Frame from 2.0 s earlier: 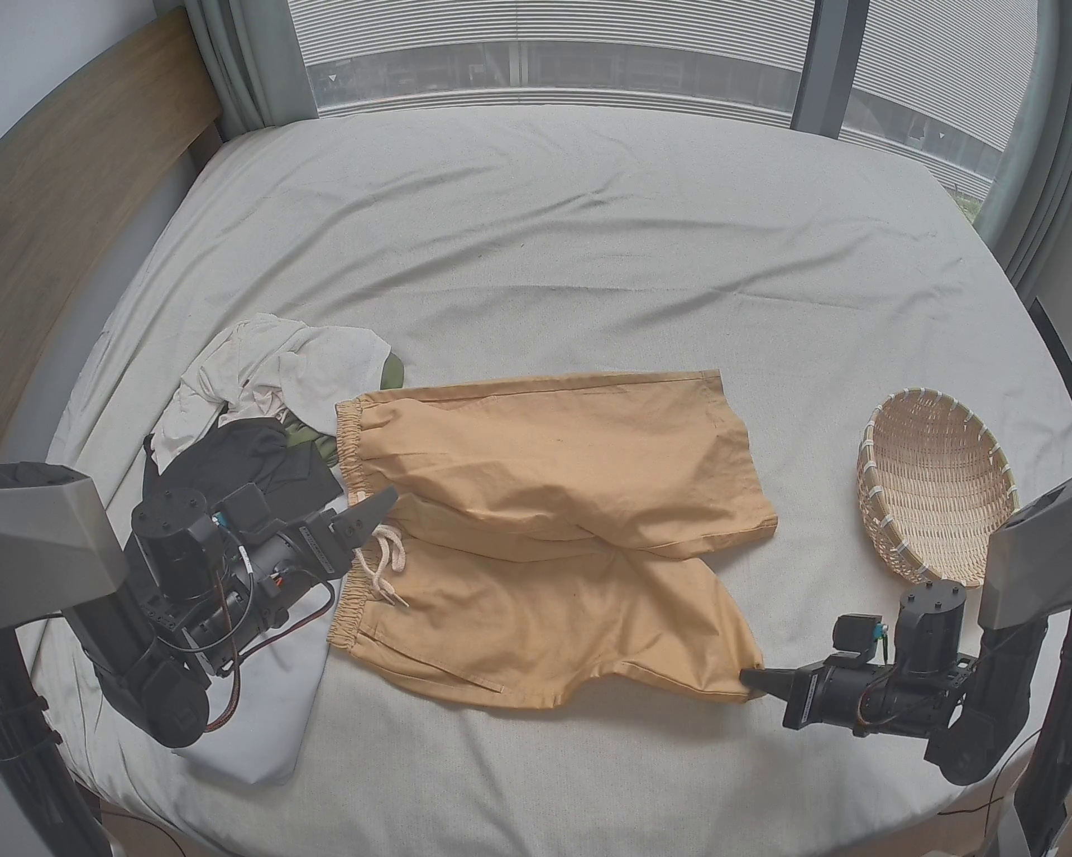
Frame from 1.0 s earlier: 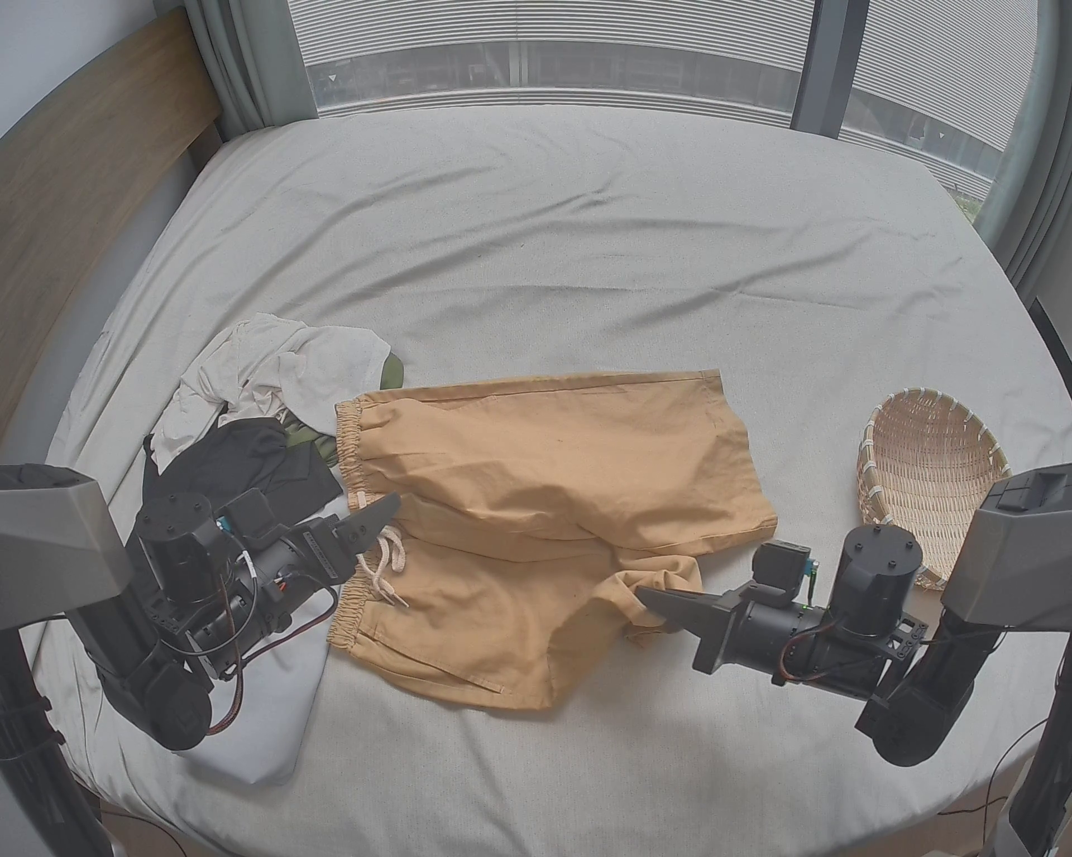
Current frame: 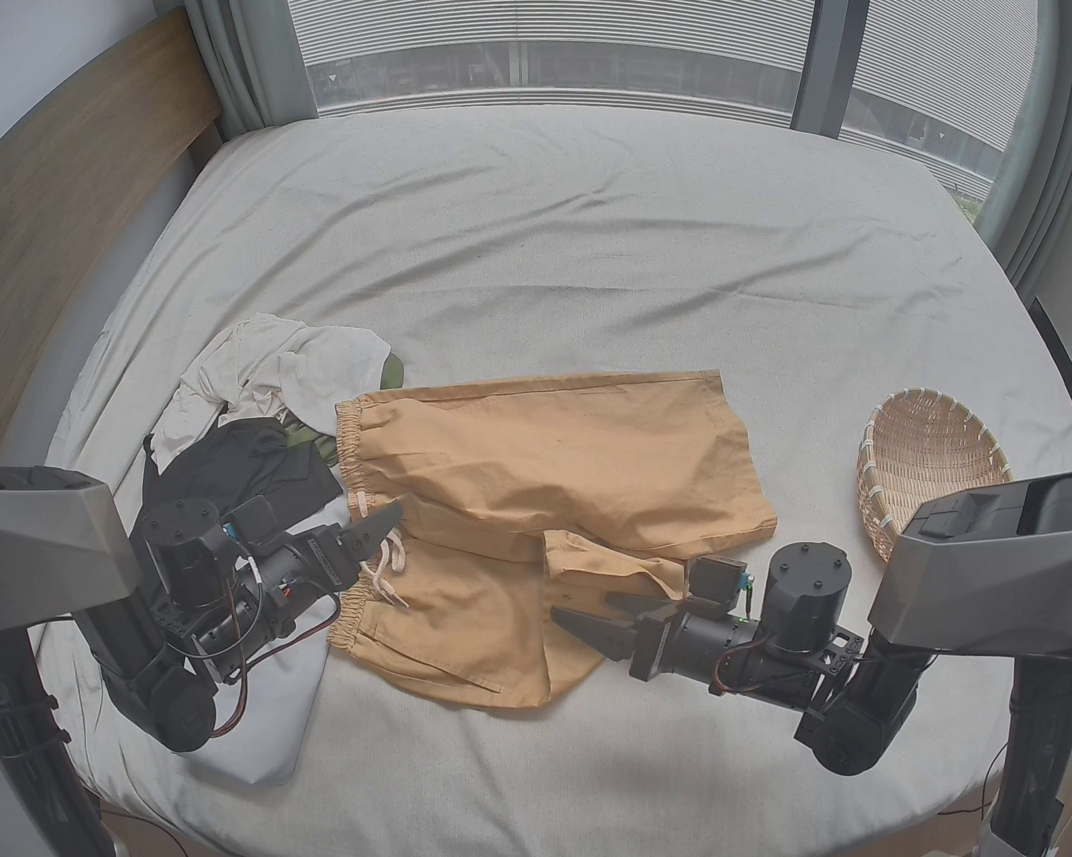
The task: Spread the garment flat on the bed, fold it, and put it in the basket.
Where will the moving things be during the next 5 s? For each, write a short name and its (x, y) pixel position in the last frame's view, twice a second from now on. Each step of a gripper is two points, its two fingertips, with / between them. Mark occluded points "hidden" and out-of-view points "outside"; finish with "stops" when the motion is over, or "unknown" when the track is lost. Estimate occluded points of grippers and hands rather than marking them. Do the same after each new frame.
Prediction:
robot's right gripper: (558, 609)/(615, 595) (614, 658)/(671, 635) (676, 643)/(733, 633) (657, 633)/(715, 621) (639, 638)/(694, 625) (632, 644)/(688, 631) (626, 649)/(681, 635) (654, 638)/(657, 637) (720, 621)/(724, 621) (789, 581)/(792, 582) (791, 538)/(794, 538)

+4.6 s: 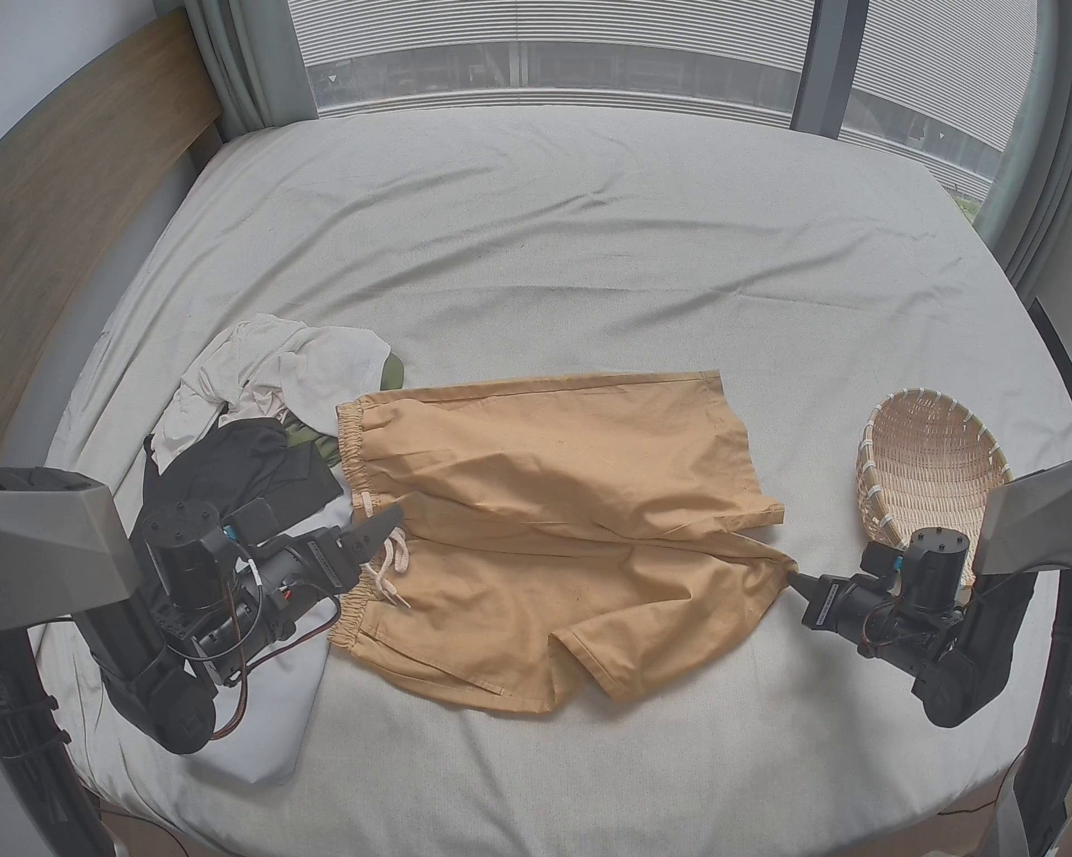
robot's right gripper: (794, 567)/(796, 567) (786, 536)/(798, 539) (730, 578)/(781, 592) (680, 602)/(730, 620) (673, 606)/(722, 629) (711, 568)/(749, 600) (747, 587)/(788, 613) (683, 640)/(733, 658) (636, 637)/(687, 655) (697, 584)/(731, 618) (736, 634)/(778, 657)

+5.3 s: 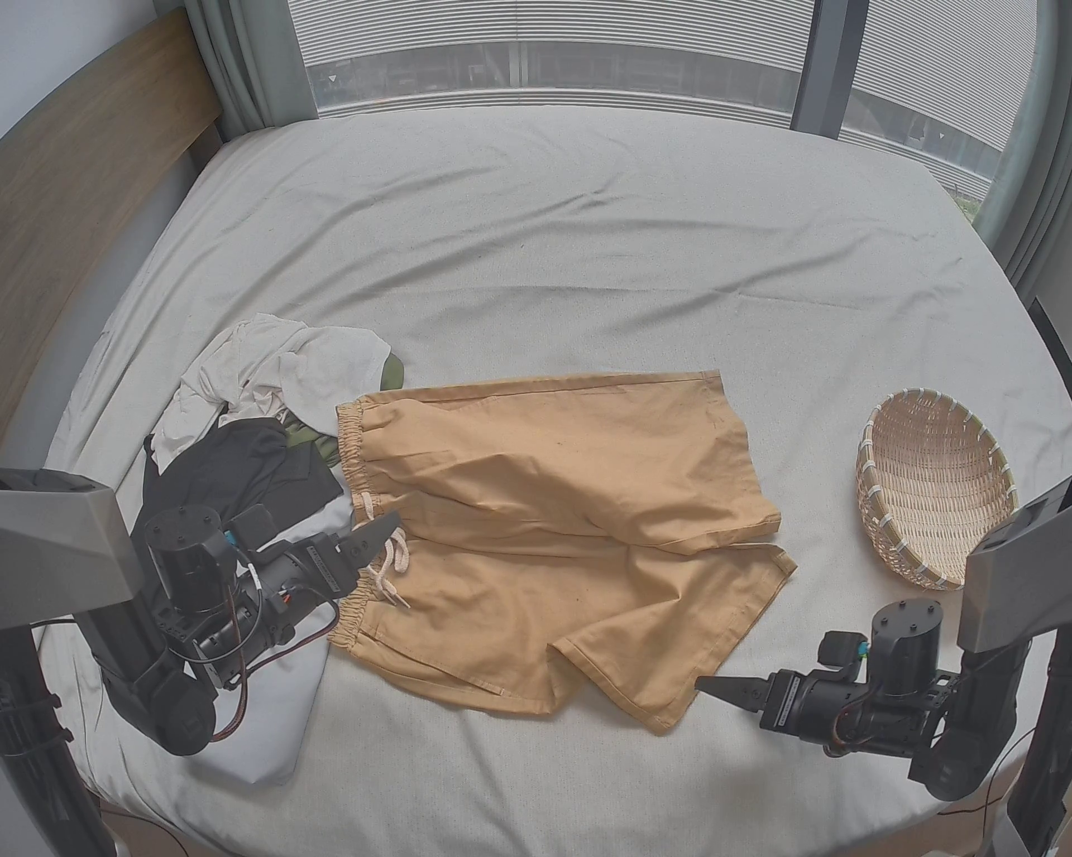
robot's left gripper: (338, 536)/(396, 515) (338, 535)/(396, 515) (328, 534)/(385, 512) (326, 572)/(383, 552) (331, 616)/(388, 597) (324, 615)/(380, 595) (324, 614)/(380, 594) (322, 622)/(378, 601) (334, 626)/(386, 601) (358, 636)/(363, 634) (333, 645)/(385, 621)
robot's right gripper: (694, 682)/(744, 697) (635, 694)/(688, 706) (673, 685)/(676, 685) (754, 678)/(756, 679) (773, 690)/(776, 691) (742, 687)/(793, 702) (760, 703)/(763, 703) stops

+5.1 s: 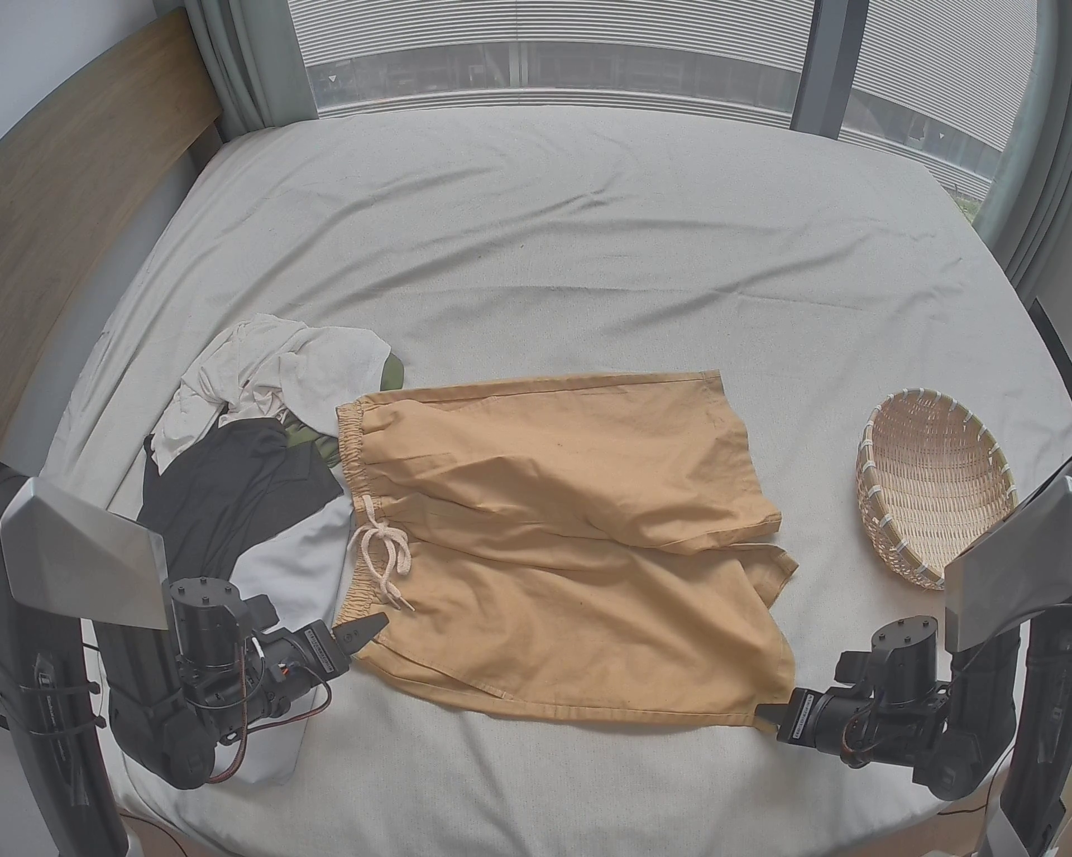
tan shorts: (561, 551) (560, 551) (561, 562) (564, 580) (562, 583) (559, 586) (547, 543) (563, 506) (577, 495) (570, 494) (568, 494)
robot's left gripper: (330, 644)/(383, 619) (352, 632)/(356, 630) (336, 648)/(339, 646) (318, 678)/(323, 677) (324, 718)/(329, 717) (321, 680)/(325, 679) (302, 576)/(305, 574) (285, 500)/(288, 497) (302, 485)/(305, 482) stops
robot's right gripper: (759, 706)/(762, 706) (758, 709)/(760, 710) (746, 752)/(749, 752) (779, 757)/(782, 757) (788, 769)/(791, 768) (800, 721)/(803, 720) (808, 587)/(810, 588) (815, 477)/(817, 479) (814, 411)/(816, 414) (809, 364)/(811, 367) (802, 392)/(805, 396)

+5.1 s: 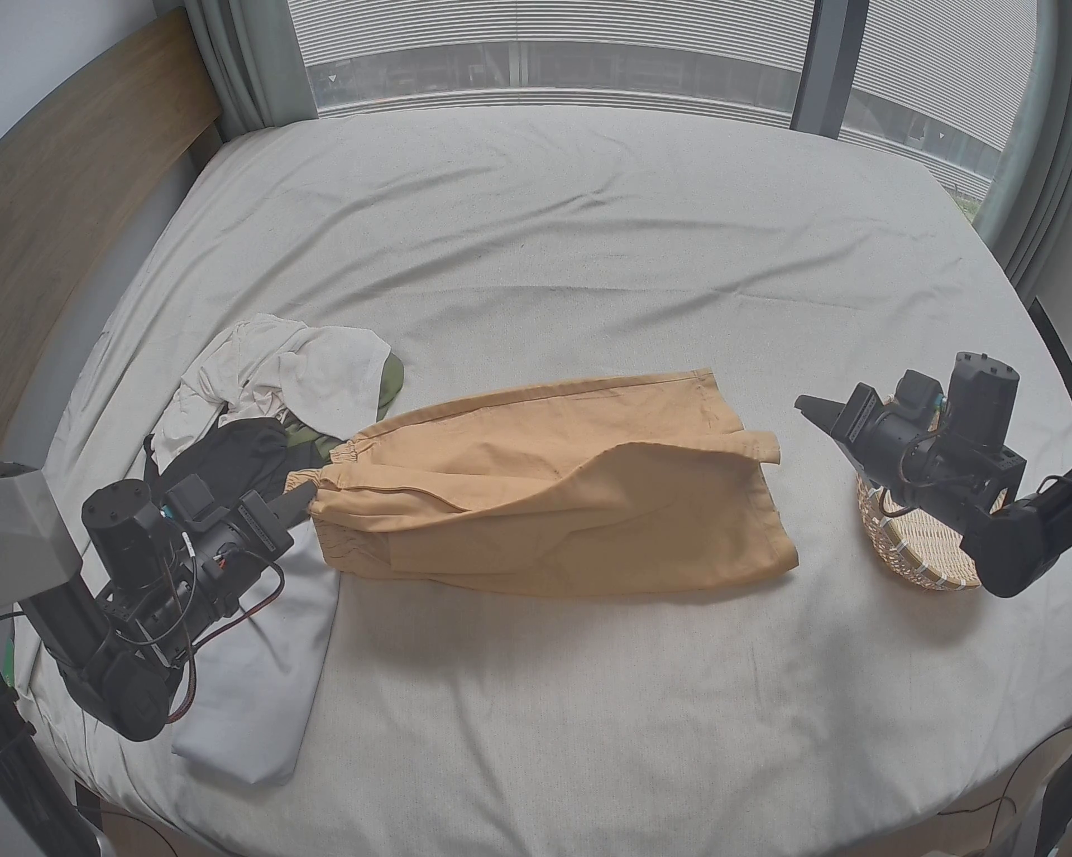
robot's left gripper: (308, 489)/(312, 486) (313, 491)/(317, 488) (314, 491)/(317, 488) (315, 491)/(319, 488) (311, 477)/(315, 474) (315, 463)/(319, 460) (320, 455)/(324, 452) (316, 459)/(341, 436) (292, 461)/(333, 419) (309, 537)/(360, 507) (316, 561)/(373, 543)
robot's right gripper: (800, 396)/(810, 409) (767, 407)/(802, 463) (744, 405)/(779, 462) (747, 425)/(749, 428) (760, 362)/(762, 365) (752, 333)/(754, 336) (736, 330)/(738, 333) (724, 331)/(736, 349) (719, 340)/(755, 390) (726, 450)/(769, 497) (721, 503)/(766, 545)

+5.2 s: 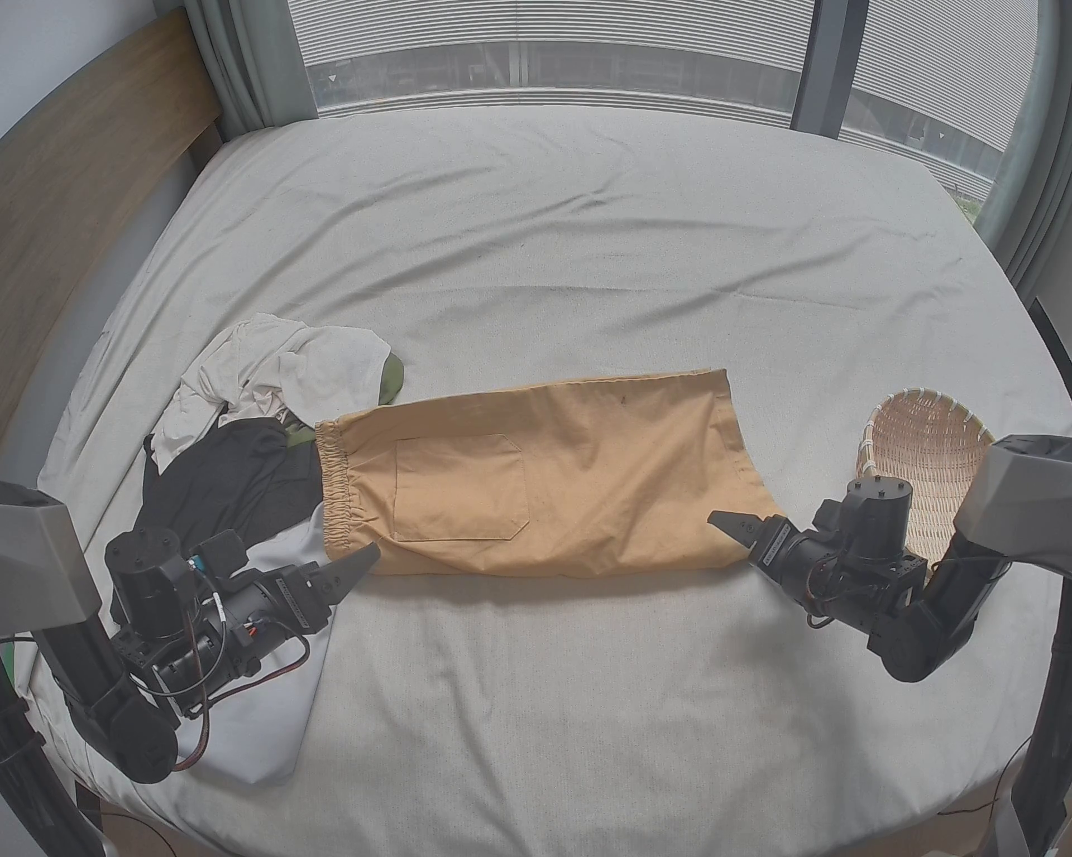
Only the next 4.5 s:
tan shorts: (556, 482) (556, 482) (557, 483) (563, 492) (600, 509) (608, 512) (608, 516) (606, 517) (602, 519) (591, 526)
robot's left gripper: (317, 564)/(375, 549) (315, 565)/(373, 550) (312, 564)/(370, 549) (304, 569)/(361, 551) (320, 558)/(375, 539) (348, 560)/(403, 541) (368, 559)/(422, 540) (404, 550)/(455, 527) (416, 540)/(423, 537) (384, 601)/(392, 597)
robot's right gripper: (712, 514)/(756, 553) (698, 467)/(739, 506) (697, 497)/(714, 513) (715, 527)/(717, 529) (790, 546)/(792, 548) (819, 553)/(822, 555) (807, 550)/(847, 579) stops

